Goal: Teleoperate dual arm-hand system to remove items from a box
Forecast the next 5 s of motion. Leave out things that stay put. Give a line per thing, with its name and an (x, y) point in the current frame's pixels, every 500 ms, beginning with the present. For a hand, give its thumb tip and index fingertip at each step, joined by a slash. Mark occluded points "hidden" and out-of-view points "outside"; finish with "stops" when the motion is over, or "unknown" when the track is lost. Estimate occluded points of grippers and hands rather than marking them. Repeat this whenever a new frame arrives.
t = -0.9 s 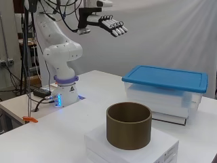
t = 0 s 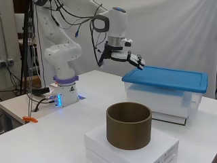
blue plastic lid: (167, 78) (171, 73) (175, 69) (175, 55) (131, 68) (110, 90) stops
red snack packet: hidden hidden (169, 85) (169, 85) (169, 85) (169, 85) (169, 85) (169, 85) (169, 85) (168, 82) (165, 63)
five-fingered robot hand: (133, 65)/(144, 65) (136, 58)/(146, 57) (140, 52)/(148, 49) (150, 32)/(154, 25) (127, 36)/(133, 33) (111, 26)/(122, 27) (150, 51)/(162, 58) (171, 75)/(186, 81) (165, 78)/(183, 83) (160, 77)/(178, 81) (160, 60)/(172, 60)

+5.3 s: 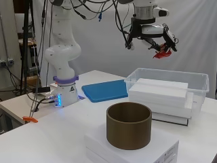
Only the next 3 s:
red snack packet: (163, 52) (133, 81) (112, 82) (42, 50) (75, 78) (107, 106) (133, 128)
five-fingered robot hand: (161, 50)/(168, 48) (130, 80)/(142, 75) (108, 79)/(119, 73) (35, 41)/(43, 39) (77, 42)/(87, 41) (118, 42)/(132, 42) (152, 42)/(168, 43)

